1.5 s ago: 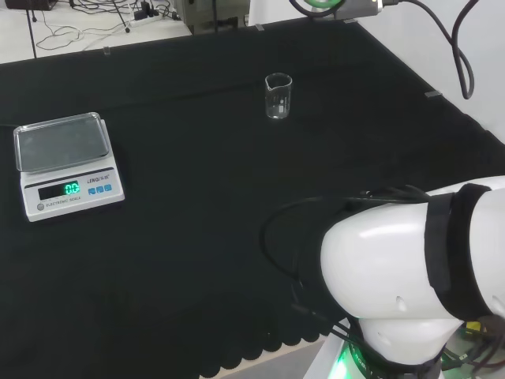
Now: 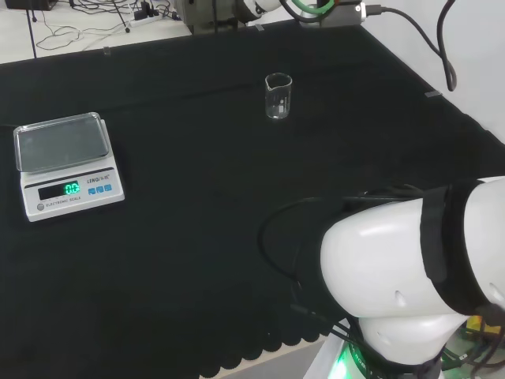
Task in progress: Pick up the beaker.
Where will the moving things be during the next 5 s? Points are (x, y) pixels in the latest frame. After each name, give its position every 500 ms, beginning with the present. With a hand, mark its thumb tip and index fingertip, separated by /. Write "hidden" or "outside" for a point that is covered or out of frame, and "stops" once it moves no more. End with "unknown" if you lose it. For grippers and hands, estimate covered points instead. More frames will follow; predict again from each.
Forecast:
white robot hand with black fingertips: (240, 19)/(304, 24) (242, 23)/(301, 28) (245, 43)/(295, 45) (246, 51)/(292, 52) (252, 61)/(295, 62) (267, 70)/(308, 74) (264, 78)/(305, 82) (259, 85)/(300, 88) (260, 94)/(300, 97) (259, 103)/(298, 106) (261, 111)/(293, 110)

